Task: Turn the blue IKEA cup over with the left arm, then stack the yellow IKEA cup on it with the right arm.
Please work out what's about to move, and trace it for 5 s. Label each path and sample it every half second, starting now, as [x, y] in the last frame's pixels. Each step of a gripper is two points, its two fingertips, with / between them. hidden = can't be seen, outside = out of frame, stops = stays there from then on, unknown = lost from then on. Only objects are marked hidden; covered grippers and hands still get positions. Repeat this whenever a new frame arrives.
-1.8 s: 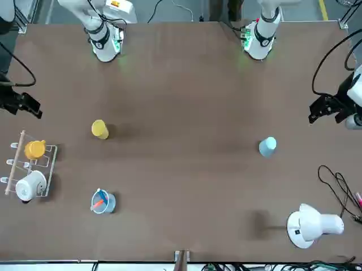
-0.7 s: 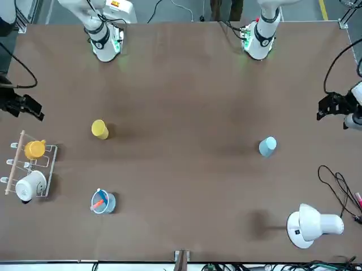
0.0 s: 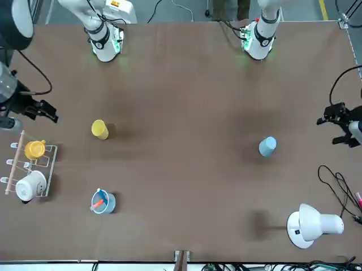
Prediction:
light blue plastic cup: [268, 146] [268, 146] [268, 146] [268, 146] [268, 146] [268, 146] [268, 146] [270, 148] [273, 151] [275, 153] [269, 153]
left gripper: [56, 123]/[58, 118] [76, 120]/[78, 115] [85, 122]/[86, 117] [93, 124]/[94, 119] [95, 125]/[96, 119] [97, 125]/[99, 120] [98, 127]/[100, 123] [98, 129]/[99, 124] [97, 131]/[98, 126] [96, 133]/[97, 128] [94, 133]/[95, 129]
right gripper: [317, 124]/[333, 143] [309, 127]/[317, 150] [296, 135]/[301, 158] [284, 141]/[287, 163] [275, 138]/[277, 162] [266, 136]/[267, 161] [261, 138]/[263, 159] [265, 140]/[266, 160] [269, 142]/[269, 162] [272, 144]/[271, 164] [265, 144]/[266, 165]

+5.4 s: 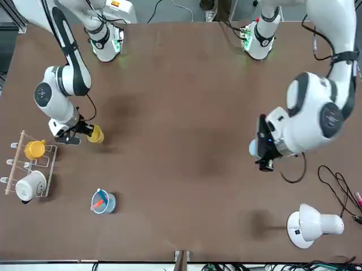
light blue plastic cup: [257, 148] [236, 142] [215, 136] [202, 133] [192, 128] [187, 125] [185, 124] [184, 125] stops
right gripper: [256, 138]/[257, 161] [237, 133]/[234, 154] [217, 128]/[212, 146] [205, 124]/[197, 142] [197, 120]/[187, 136] [192, 118]/[181, 132] [190, 119]/[179, 132] [190, 120]/[178, 133] [189, 120]/[177, 133] [190, 117]/[179, 130] [211, 123]/[206, 141]

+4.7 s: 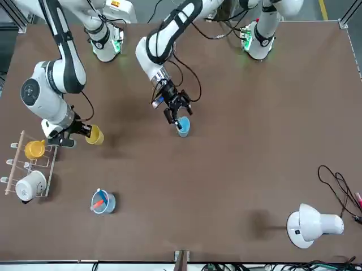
yellow plastic cup: [94, 135] [104, 135] [128, 134] [152, 132] [169, 129] [178, 121] [183, 119] [183, 120] [183, 123] stops
left gripper: [90, 135]/[92, 130] [99, 135]/[100, 130] [123, 134]/[126, 127] [149, 129]/[153, 123] [167, 125]/[170, 120] [176, 117]/[179, 113] [182, 114]/[185, 110] [182, 116]/[185, 111] [183, 118]/[186, 113] [184, 119]/[187, 112] [173, 130]/[175, 123]
right gripper: [191, 114]/[180, 128] [221, 128]/[223, 149] [247, 135]/[268, 155] [294, 119]/[322, 130] [321, 111]/[349, 114] [319, 105]/[347, 106] [322, 104]/[350, 103] [321, 104]/[349, 104] stops

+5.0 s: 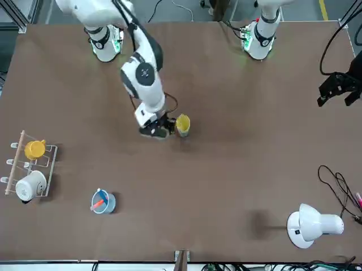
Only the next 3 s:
left gripper: [173, 130]/[175, 123] [131, 157]/[134, 147] [84, 155]/[85, 146] [53, 148]/[54, 141] [43, 141]/[44, 136] [42, 133]/[44, 128] [41, 126]/[43, 121]

